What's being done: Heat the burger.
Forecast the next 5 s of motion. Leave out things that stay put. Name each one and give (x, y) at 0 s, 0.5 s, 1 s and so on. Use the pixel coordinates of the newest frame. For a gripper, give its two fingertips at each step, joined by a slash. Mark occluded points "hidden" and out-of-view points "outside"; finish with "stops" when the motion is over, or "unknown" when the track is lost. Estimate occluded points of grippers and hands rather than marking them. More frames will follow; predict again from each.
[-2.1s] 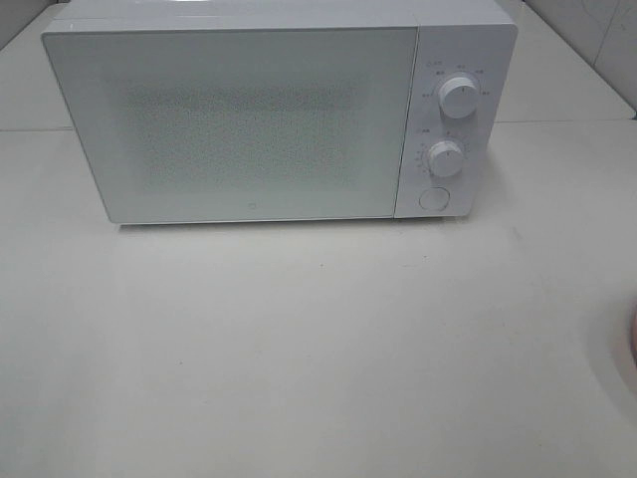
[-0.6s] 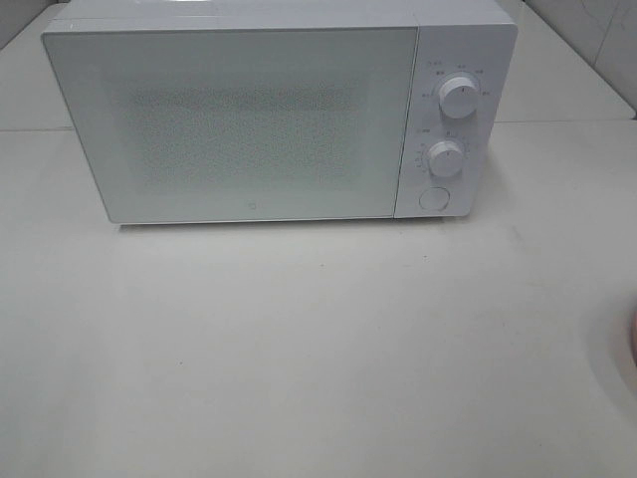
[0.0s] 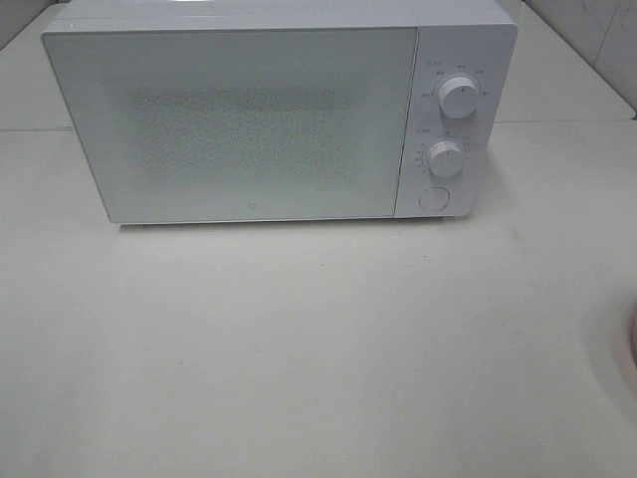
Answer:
black robot gripper: outside outside outside outside outside (530, 122)/(539, 119) (482, 166)/(491, 164) (461, 185)/(470, 183) (458, 189)/(467, 187) (468, 198)/(475, 195) (474, 222)/(478, 217)

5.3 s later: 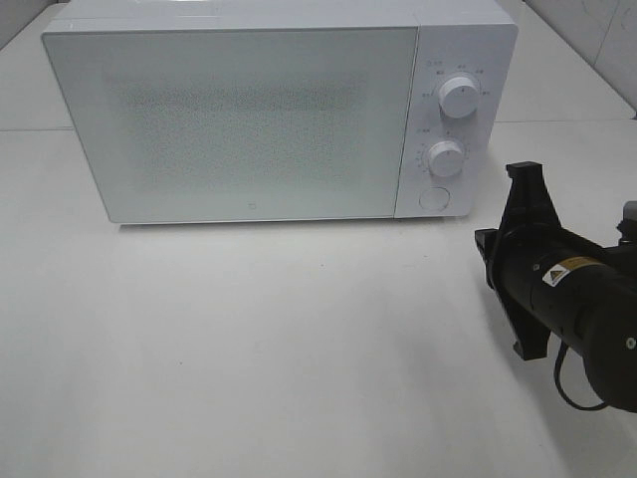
white microwave door: (239, 126) (239, 126) (239, 126) (239, 126) (239, 126) (239, 126) (239, 126) (238, 141) (194, 194) (160, 222) (153, 227)
black robot gripper: (478, 237)/(480, 231) (461, 219)/(463, 213) (440, 219)/(442, 213) (437, 201)/(439, 195) (435, 200)/(437, 194) (428, 197)/(431, 191) (428, 197)/(431, 191) (426, 198)/(429, 192) (426, 198)/(429, 192) (428, 197)/(431, 191) (432, 200)/(434, 194)

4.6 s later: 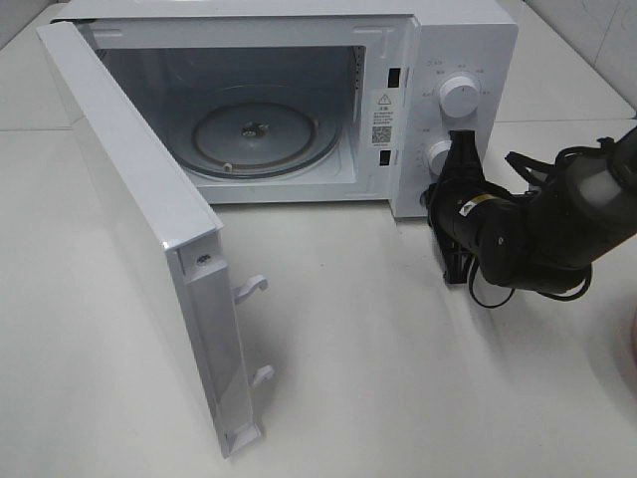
black robot gripper: (428, 197)/(431, 191) (433, 200)/(435, 194) (438, 197)/(441, 191) (440, 241)/(460, 222) (469, 284)/(513, 262) (545, 295)/(599, 281) (596, 297)/(635, 288) (609, 315)/(635, 308) (610, 340)/(635, 330) (603, 364)/(635, 345) (605, 369)/(635, 350)

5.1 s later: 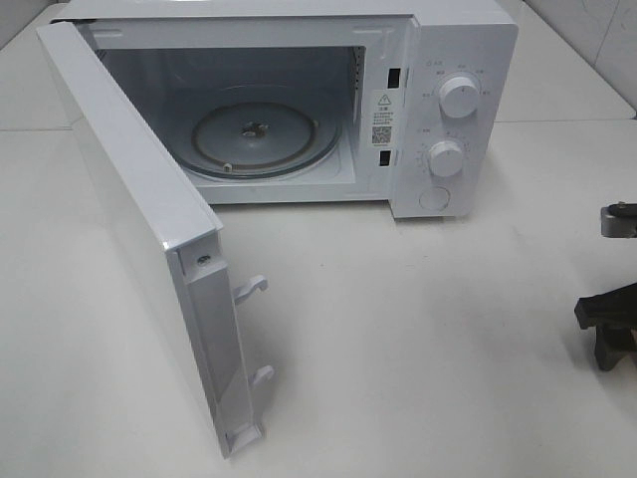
pink plate: (635, 337) hidden hidden hidden hidden hidden hidden hidden hidden (633, 281) (635, 294)

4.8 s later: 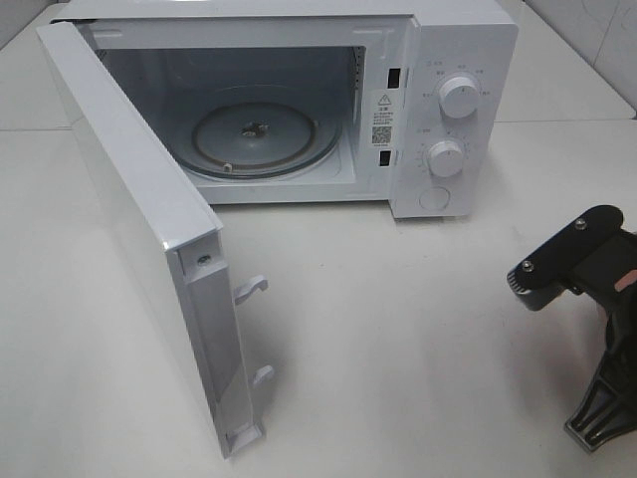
pink plate: (635, 293) (635, 295) (627, 301) (594, 292) (543, 278) (488, 261) (422, 255) (380, 286) (385, 271) (378, 245) (340, 229)
burger with lettuce: hidden hidden (633, 251) (599, 245) (536, 224) (467, 200) (392, 195) (340, 229) (345, 217) (341, 192) (311, 181)
black robot gripper: outside outside outside (629, 271)/(631, 254) (584, 257)/(586, 239) (529, 239)/(531, 220) (475, 238)/(473, 218) (440, 268)/(436, 249) (444, 248)/(440, 229) (442, 215)/(438, 196) (393, 191)/(389, 173)

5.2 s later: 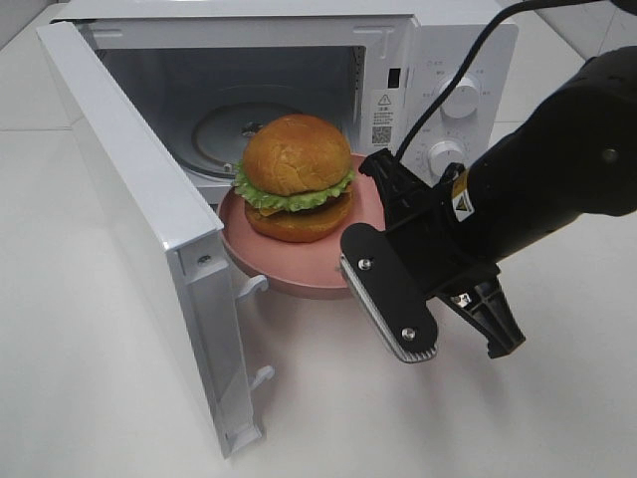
pink plate: (322, 224) (308, 219) (294, 190) (276, 173) (265, 156) (261, 147) (265, 136) (265, 136) (265, 135) (261, 134) (259, 133)
burger with lettuce: (296, 177) (280, 176) (277, 143) (263, 128) (256, 111) (255, 106) (260, 96) stops
black robot gripper: (369, 182)/(365, 164) (347, 179)/(343, 163) (338, 147)/(334, 131) (321, 131)/(318, 116) (304, 117)/(301, 103) (293, 113)/(290, 98) (286, 104)/(284, 90) (283, 104)/(281, 90) (279, 104)/(277, 90) stops

